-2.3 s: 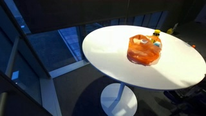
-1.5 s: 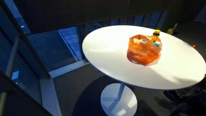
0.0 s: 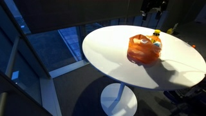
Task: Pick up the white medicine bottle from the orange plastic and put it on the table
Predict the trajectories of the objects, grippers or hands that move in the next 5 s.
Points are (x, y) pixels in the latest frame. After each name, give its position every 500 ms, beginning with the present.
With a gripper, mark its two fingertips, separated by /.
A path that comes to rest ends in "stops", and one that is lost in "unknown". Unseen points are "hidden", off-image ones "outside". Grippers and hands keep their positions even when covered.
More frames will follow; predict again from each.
gripper: (157, 19)/(145, 20) (154, 27)/(143, 28) (153, 26)/(142, 27) (155, 29)/(143, 31) (155, 34)/(145, 36) (153, 38)/(143, 40) (150, 41)/(142, 43) (146, 40)/(144, 41) (146, 40)/(143, 41) (149, 36)/(140, 38) (148, 36)/(138, 38)

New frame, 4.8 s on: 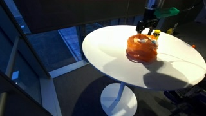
white medicine bottle: (140, 46) (140, 46) (140, 45) (140, 36) (145, 27) (152, 28) (160, 30) (163, 35) (163, 40) (162, 42) (162, 42)
gripper: (149, 35)/(139, 37) (147, 37)/(138, 39) (144, 36)/(139, 37) (144, 30)/(140, 31) (149, 21)/(144, 22) (158, 21)/(153, 21) (166, 25)/(160, 25) (168, 31)/(163, 31) (168, 35)/(162, 36) (168, 36)/(161, 37) (168, 27)/(158, 28)

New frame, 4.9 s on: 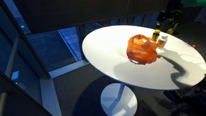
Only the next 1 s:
gripper: (168, 28)/(158, 29) (173, 19)/(164, 20) outside/(176, 0)

